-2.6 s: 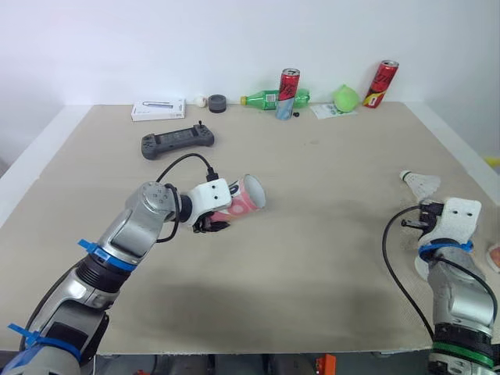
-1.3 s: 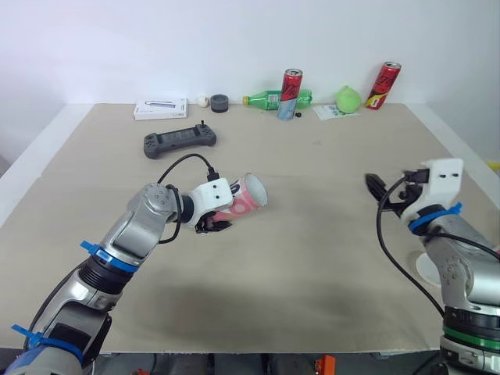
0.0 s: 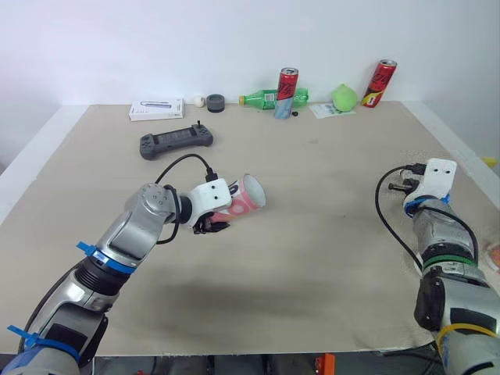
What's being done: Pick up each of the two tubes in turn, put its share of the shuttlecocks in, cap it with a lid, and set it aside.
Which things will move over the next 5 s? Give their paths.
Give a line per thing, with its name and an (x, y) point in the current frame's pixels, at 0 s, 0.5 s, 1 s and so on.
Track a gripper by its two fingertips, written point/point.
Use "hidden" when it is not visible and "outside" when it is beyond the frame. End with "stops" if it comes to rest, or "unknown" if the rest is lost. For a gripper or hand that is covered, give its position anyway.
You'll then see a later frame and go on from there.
pink patterned tube: (229, 202) (231, 202) (233, 202) (236, 202) (239, 202) (237, 202) (252, 191) (270, 202) (268, 206) (266, 210) (268, 211)
white shuttlecock: (421, 184) (358, 187) (295, 190) (257, 192) hidden hidden (268, 178) (275, 184) (273, 189) (270, 194) (272, 194)
round white lid: (434, 268) (436, 269) (437, 270) (438, 270) hidden hidden (446, 277) (436, 266) (427, 262) (419, 257) (327, 189)
left gripper: (217, 197)/(231, 224) (219, 197)/(233, 224) (221, 197)/(235, 224) (223, 197)/(237, 224) (227, 197)/(241, 224) (224, 197)/(238, 224) (239, 191)/(259, 214) (258, 197)/(287, 221) (256, 200)/(285, 224) stops
right gripper: (408, 177)/(420, 177) (372, 185)/(385, 175) (336, 193)/(351, 174) (293, 200)/(304, 181) (239, 202)/(240, 198) (237, 203)/(238, 199) (327, 184)/(328, 180) (430, 259)/(427, 224) (421, 252)/(420, 231) (413, 245)/(414, 238) (321, 173)/(323, 169)

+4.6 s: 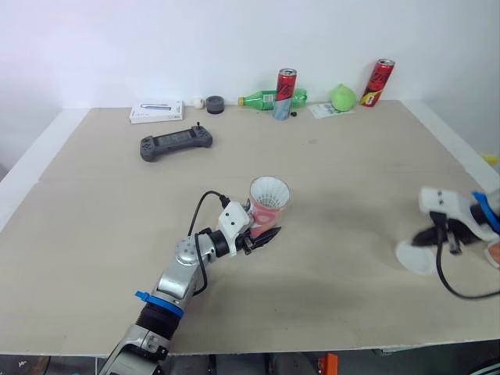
round white lid: (417, 256) (309, 182) (281, 182) (279, 187) stops
right gripper: (411, 244)/(412, 239) (303, 165)/(305, 160) (274, 166)/(274, 161) (271, 172)/(270, 167) (270, 173)/(269, 168) (270, 178)/(269, 172) (270, 177)/(269, 172) (270, 175)/(268, 169) stops

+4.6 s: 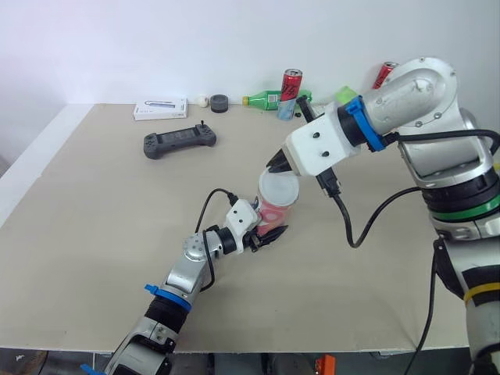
right gripper: (268, 171)/(266, 166) (271, 173)/(270, 167) (271, 174)/(270, 168) (271, 175)/(270, 169) (271, 176)/(270, 170) (273, 178)/(270, 173) (276, 183)/(267, 166) (275, 182)/(264, 160) (267, 174)/(265, 170) (264, 178)/(263, 173) (261, 182)/(261, 177)

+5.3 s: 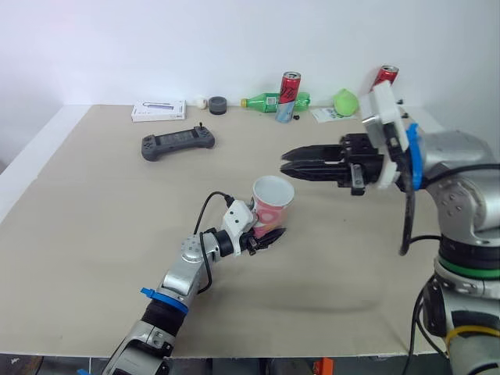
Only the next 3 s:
pink patterned tube: (270, 213) (252, 216) (249, 211) (331, 187) (413, 162) (463, 184) (459, 196)
round white lid: (273, 191) (252, 193) (251, 187) (343, 163) (434, 139) (484, 163) (482, 173)
left gripper: (257, 204)/(286, 229) (237, 222)/(266, 248) (201, 209)/(220, 235) (229, 192)/(250, 219) (257, 176)/(280, 203) (292, 182)/(315, 212) (254, 197)/(278, 222)
right gripper: (280, 170)/(280, 158) (274, 237)/(296, 210) (237, 239)/(257, 213) (304, 207)/(332, 194) (372, 176)/(408, 175) (419, 193)/(454, 195) (409, 224)/(450, 230)

